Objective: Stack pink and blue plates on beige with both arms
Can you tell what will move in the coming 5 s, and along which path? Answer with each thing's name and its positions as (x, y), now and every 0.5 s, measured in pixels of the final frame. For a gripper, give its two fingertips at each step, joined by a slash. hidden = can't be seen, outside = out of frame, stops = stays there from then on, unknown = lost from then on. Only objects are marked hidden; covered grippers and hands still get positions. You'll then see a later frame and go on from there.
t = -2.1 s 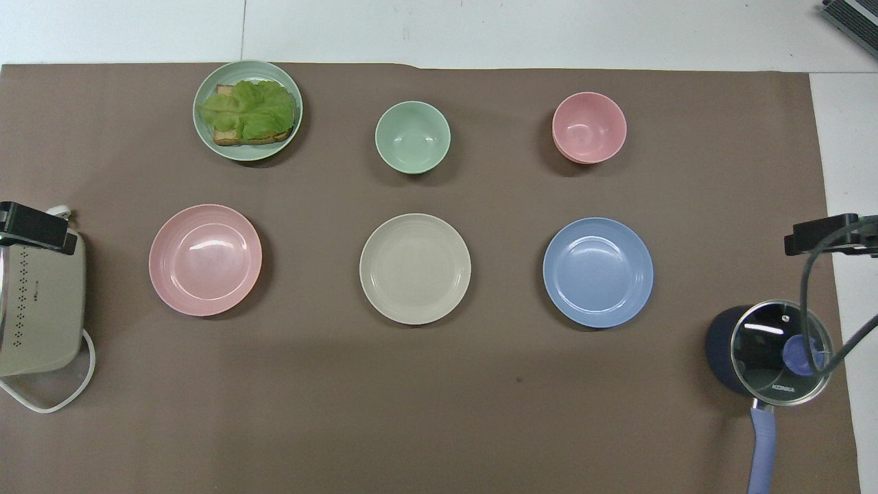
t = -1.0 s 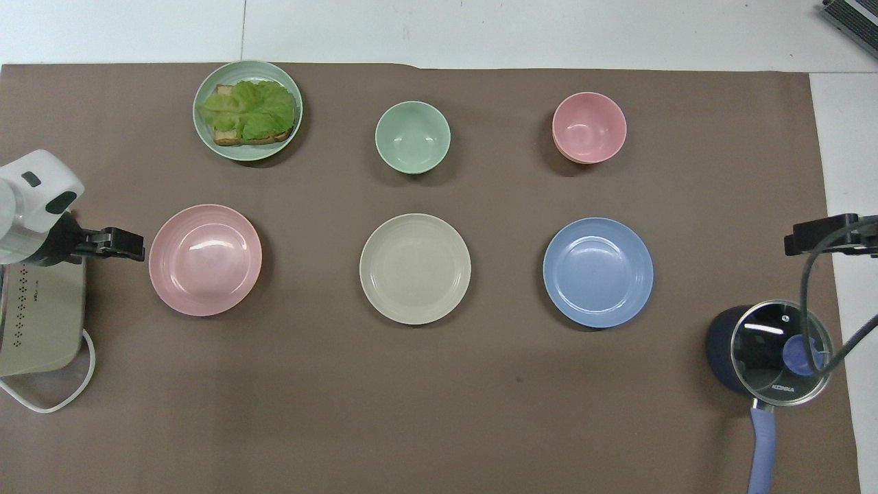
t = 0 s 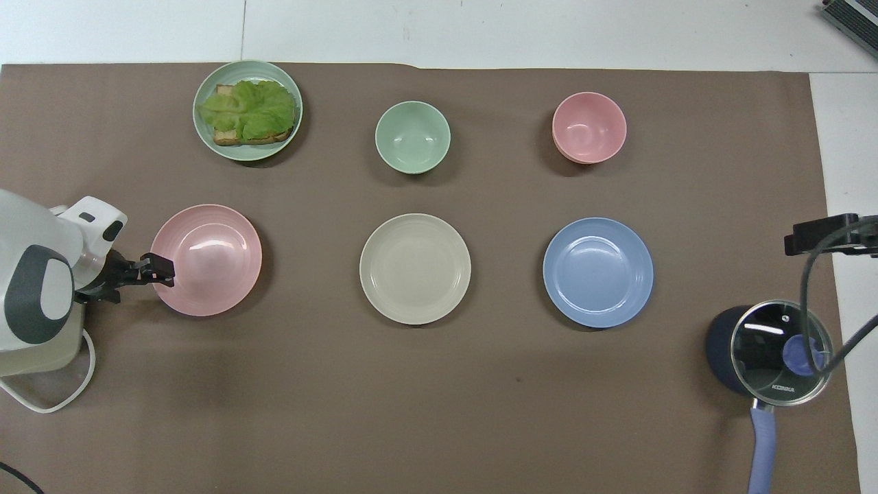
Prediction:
pink plate: (206, 259) (206, 259) (209, 273) (212, 247) (277, 243) (380, 248) (409, 258) (410, 260) (414, 268) stops
robot's left gripper: (168, 280)/(118, 296) (163, 290)/(142, 297) (159, 293)/(156, 294) (151, 269)/(149, 271) (216, 265)/(214, 266) (324, 270)/(321, 271) (359, 277)/(357, 278) (360, 274)/(354, 277) (372, 257)/(331, 276) (287, 222)/(236, 238) (154, 205)/(89, 218)
robot's right gripper: (872, 247)/(792, 245) (872, 247)/(792, 245) (872, 247)/(792, 245) (872, 247)/(792, 245) (872, 247)/(792, 245) (872, 247)/(792, 245) (872, 247)/(792, 245) (872, 247)/(792, 245) (872, 249)/(792, 247) (810, 232)/(741, 231) (710, 256)/(656, 258)

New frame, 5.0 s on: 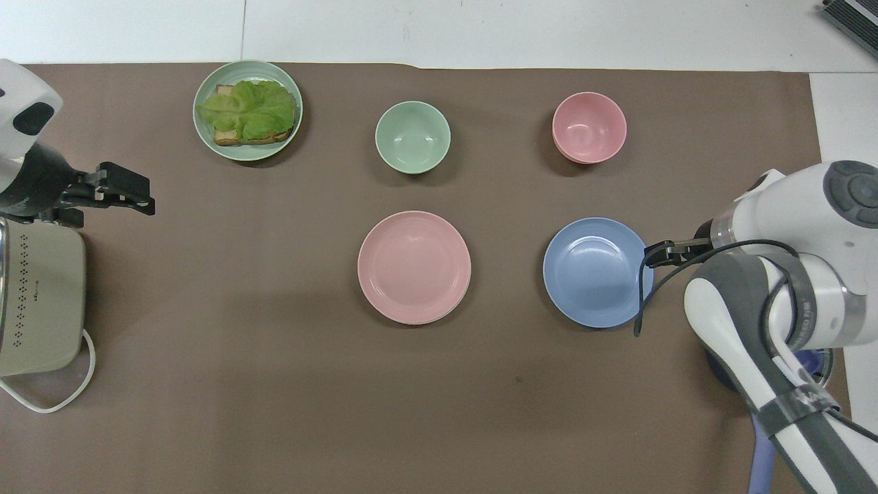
blue plate: (598, 272) (598, 272) (599, 272) (603, 277) (619, 246) (606, 222) (509, 235) (429, 240) (409, 257) (406, 267) (416, 263)
robot's left gripper: (148, 206)/(81, 219) (97, 223)/(18, 228) stops
robot's right gripper: (705, 258)/(652, 261) (679, 271)/(632, 274) (662, 278)/(637, 281) (654, 274)/(651, 274) (681, 240)/(678, 241) (673, 221)/(671, 221) (577, 238)/(574, 238) (490, 248)/(487, 247) (466, 264)/(464, 263) (460, 274)/(457, 274) (472, 267)/(470, 267)

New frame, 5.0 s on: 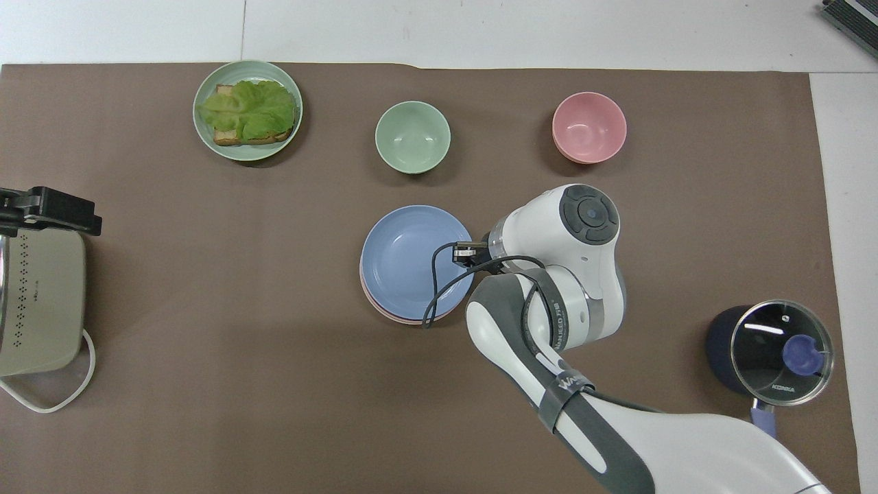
robot's right gripper: (473, 267)/(471, 267) (487, 260)/(456, 258) (590, 229)/(534, 226) (697, 244)/(637, 231) (781, 265)/(715, 258) (833, 255)/(760, 252) (875, 251)/(794, 254) (873, 252)/(793, 258) stops

